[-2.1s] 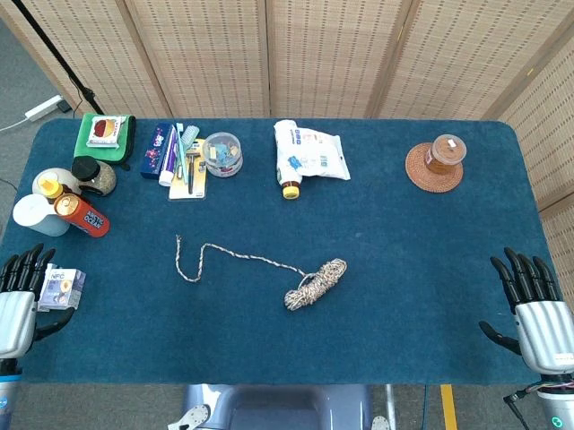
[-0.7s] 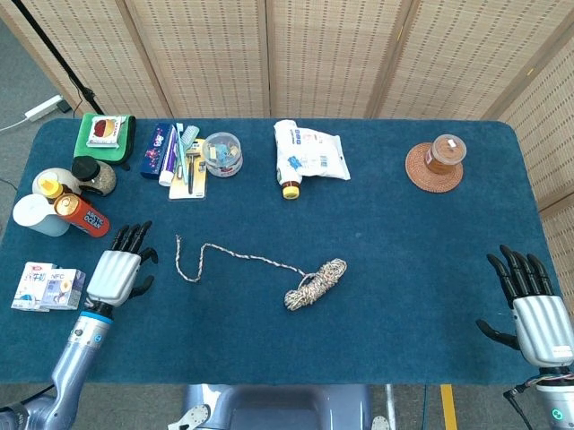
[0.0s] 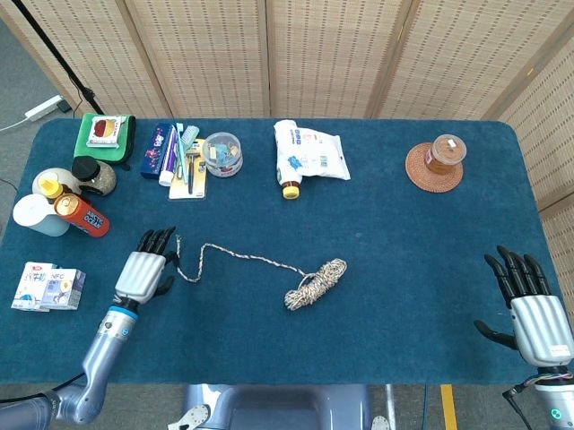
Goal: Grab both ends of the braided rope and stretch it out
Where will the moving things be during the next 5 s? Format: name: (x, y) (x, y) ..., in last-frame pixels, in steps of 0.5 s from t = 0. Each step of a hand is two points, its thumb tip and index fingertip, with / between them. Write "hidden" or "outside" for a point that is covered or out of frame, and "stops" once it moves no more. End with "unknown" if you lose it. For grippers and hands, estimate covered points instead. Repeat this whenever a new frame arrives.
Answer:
left robot hand: (172, 277)/(178, 265) (180, 271)/(183, 263) (183, 272)/(186, 267) (182, 272)/(185, 268) (181, 272)/(183, 268) (183, 271)/(185, 268) (184, 271)/(185, 268) (183, 274)/(184, 271) (178, 270)/(180, 266) (173, 259)/(174, 256) (166, 243)/(168, 239)
right robot hand: (474, 322)/(485, 255) (475, 321)/(486, 254) (475, 321)/(487, 254) (476, 321)/(488, 254) (476, 321)/(488, 254) (476, 321)/(487, 254) (475, 321)/(486, 255) (475, 322)/(486, 255) (473, 323)/(482, 257) (461, 323)/(463, 257) (424, 314)/(403, 253)

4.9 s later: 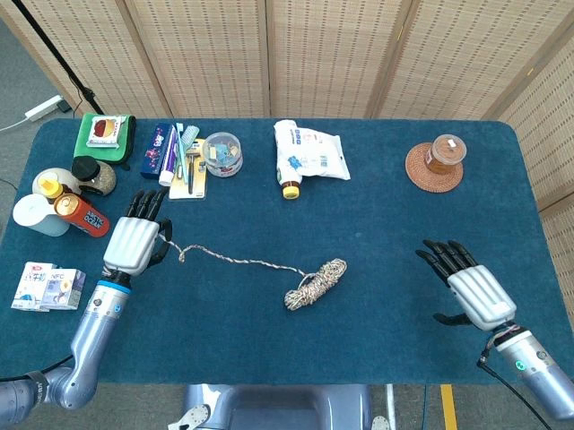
braided rope bundle: (284, 273) (284, 273) (284, 273) (285, 273) (285, 272) (290, 277) (286, 272) (298, 241) (305, 233) (311, 233) (312, 237)
left robot hand: (167, 243)/(168, 239) (165, 242)/(167, 238) (168, 243)/(169, 239) (171, 243)/(172, 239) (169, 241)/(170, 238) (175, 237)/(176, 234) (183, 248)/(185, 245) (194, 260)/(196, 256) (215, 258)/(217, 254) (251, 250)/(253, 246) (284, 232)/(285, 228)
right robot hand: (434, 315)/(416, 251) (386, 309)/(348, 260) (357, 305)/(317, 260) (335, 295)/(301, 259) (330, 288)/(312, 264) (332, 294)/(318, 272) (323, 286)/(317, 263) (337, 250)/(338, 227) (336, 241)/(340, 219) (333, 245)/(338, 223) (330, 253)/(332, 230)

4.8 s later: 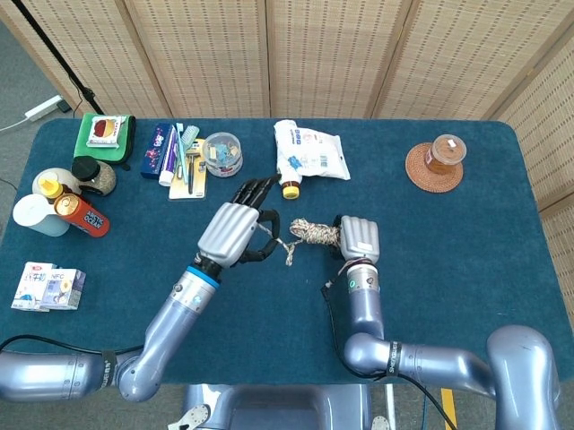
braided rope bundle: (313, 235) (311, 240) (309, 246) (304, 255) (295, 266) (288, 263) (290, 242) (306, 216) (323, 197) (337, 185) (346, 181)
left robot hand: (274, 239)/(275, 236) (299, 222)/(299, 218) (313, 202)/(312, 198) (304, 183)/(303, 178) (286, 175)/(284, 171) (267, 183)/(266, 179) (249, 197)/(249, 193) (245, 214)/(245, 210) (242, 223)/(243, 219) (239, 228)/(240, 224) (237, 232)/(239, 228)
right robot hand: (332, 250)/(335, 227) (328, 258)/(328, 235) (325, 267)/(323, 244) (321, 278)/(318, 255) (312, 293)/(308, 268) (301, 290)/(299, 265) (301, 264)/(303, 240) (314, 235)/(322, 213) (331, 215)/(341, 194) (349, 201)/(360, 182) (362, 193)/(375, 176)

